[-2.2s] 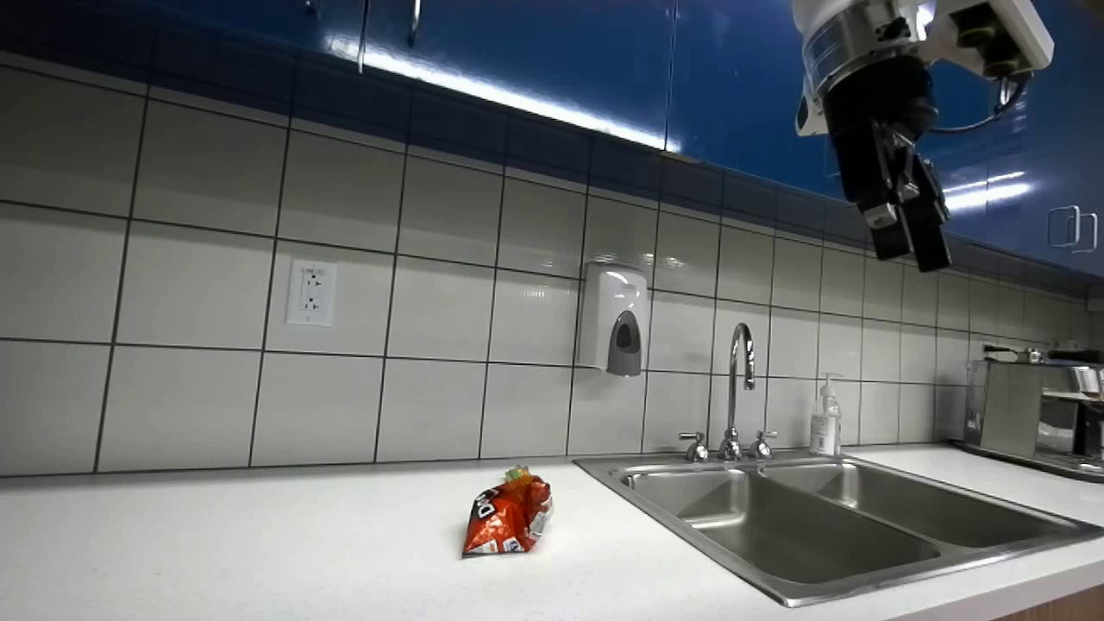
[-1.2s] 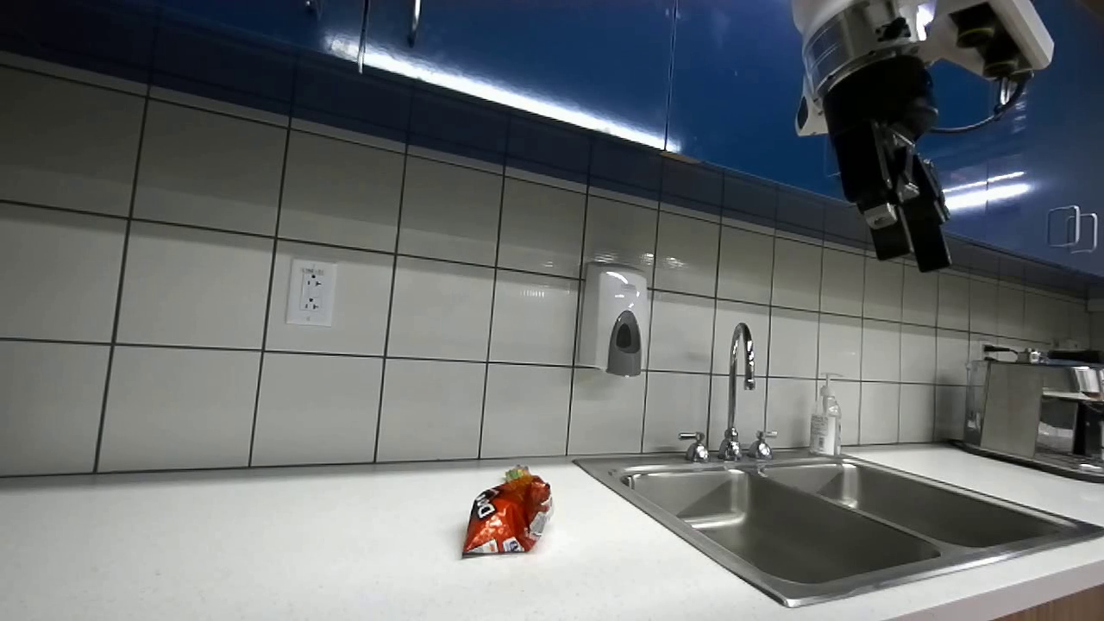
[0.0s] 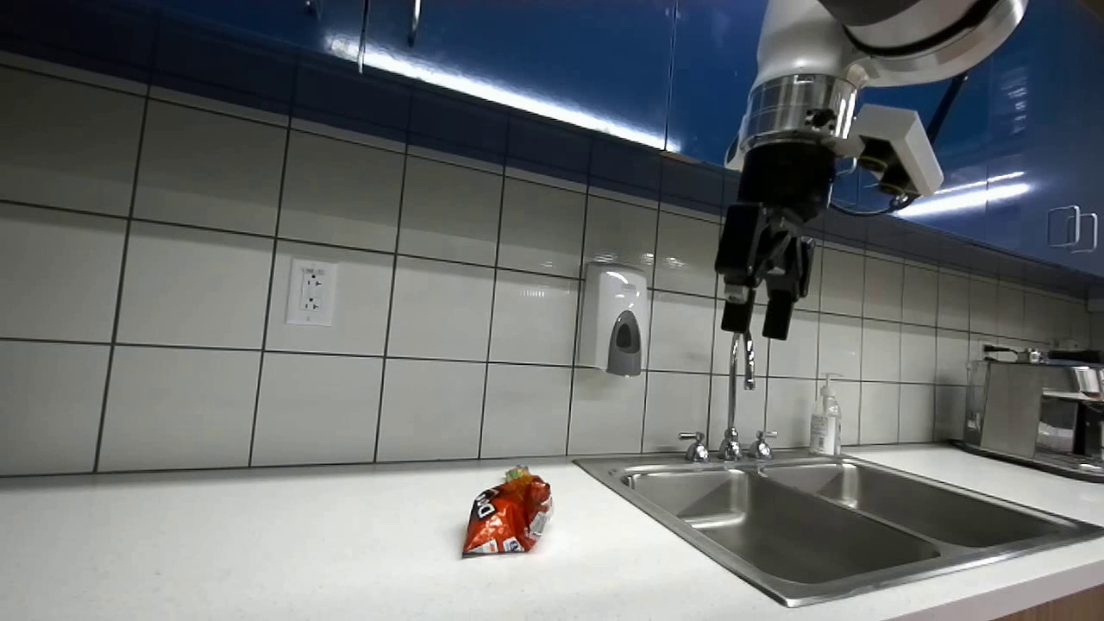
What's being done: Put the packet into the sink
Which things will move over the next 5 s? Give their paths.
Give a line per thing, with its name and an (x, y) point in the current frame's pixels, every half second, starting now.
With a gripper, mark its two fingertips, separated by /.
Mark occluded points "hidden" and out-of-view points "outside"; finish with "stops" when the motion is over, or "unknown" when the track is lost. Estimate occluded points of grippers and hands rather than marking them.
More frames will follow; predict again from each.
gripper: (770, 337)/(738, 333) (715, 378)/(683, 383) (657, 394)/(626, 399) (615, 406)/(581, 409) (591, 423)/(556, 426) (575, 444)/(540, 449) (562, 450)/(531, 458) (558, 461)/(531, 471) (549, 472)/(523, 482) (536, 484)/(517, 492) (525, 489)/(521, 491)

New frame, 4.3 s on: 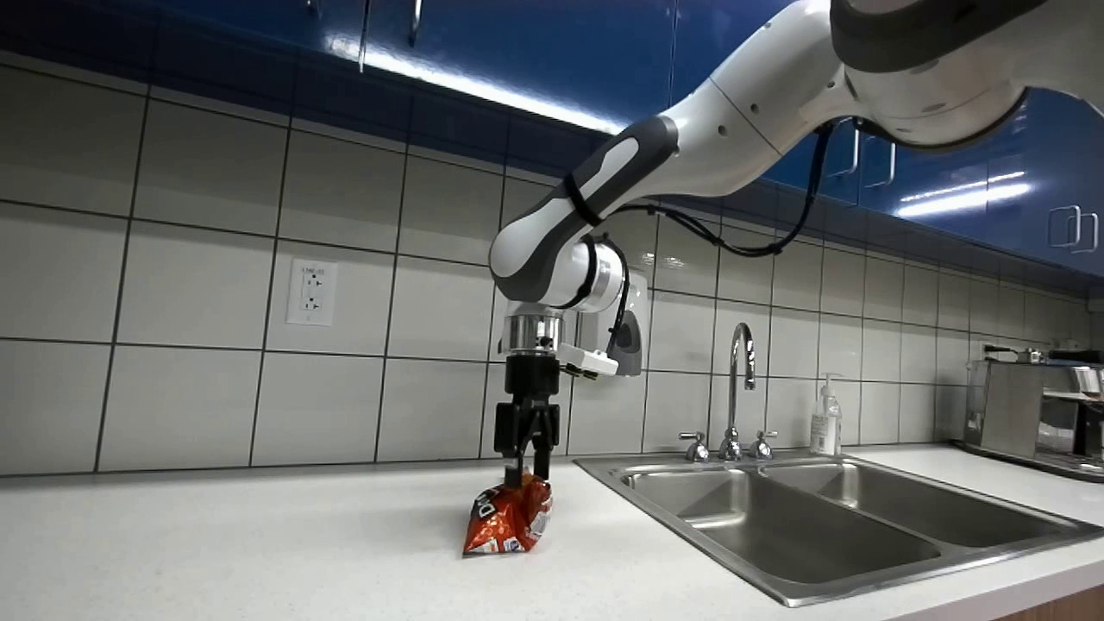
red chip packet: (509, 516) (503, 515) (505, 512) (515, 490) (536, 454) (580, 433) (623, 435) (662, 443) (696, 457) (720, 467) (744, 484)
gripper: (540, 478)/(516, 488) (528, 490)/(519, 494) (527, 486)/(527, 486) (535, 466)/(535, 466) (554, 430)/(553, 430) (601, 413)/(600, 413) (642, 416)/(642, 416) (680, 426)/(680, 426) (713, 441)/(713, 441) (737, 450)/(736, 450) (762, 467)/(762, 467)

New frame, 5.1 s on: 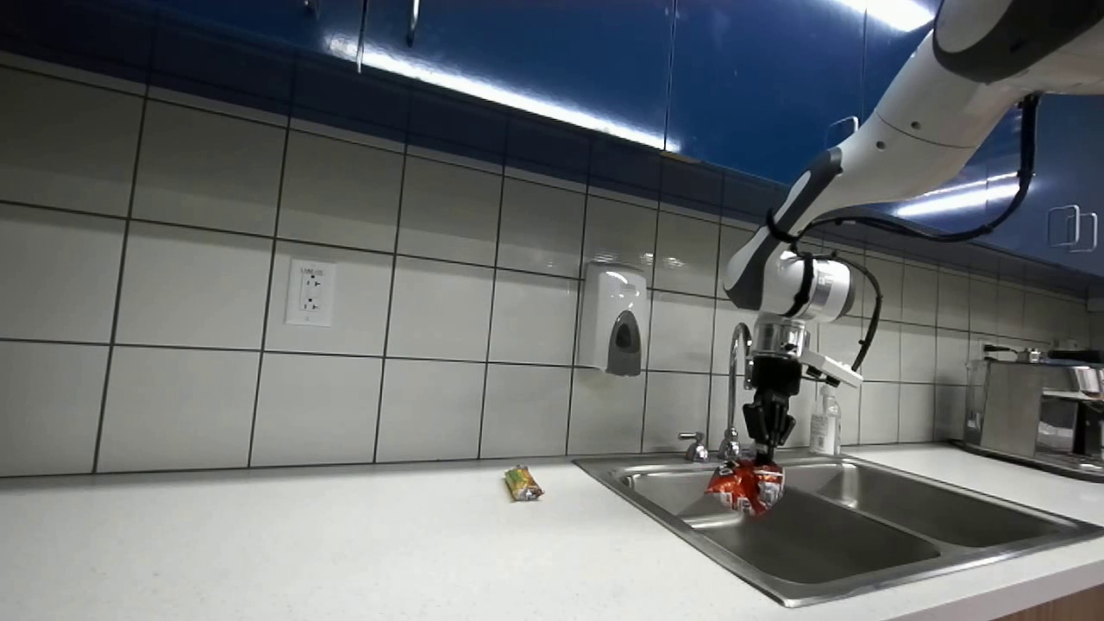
red chip packet: (747, 486) (752, 519) (755, 546) (761, 566) (761, 573) stops
gripper: (764, 470)/(764, 470) (769, 500)/(769, 500) (769, 530)/(769, 530) (776, 552)/(775, 552) (775, 563)/(775, 563) (778, 565)/(775, 565) (780, 555)/(761, 555) (777, 528)/(752, 528) (785, 492)/(758, 490) (811, 457)/(782, 452) (842, 424)/(810, 415)

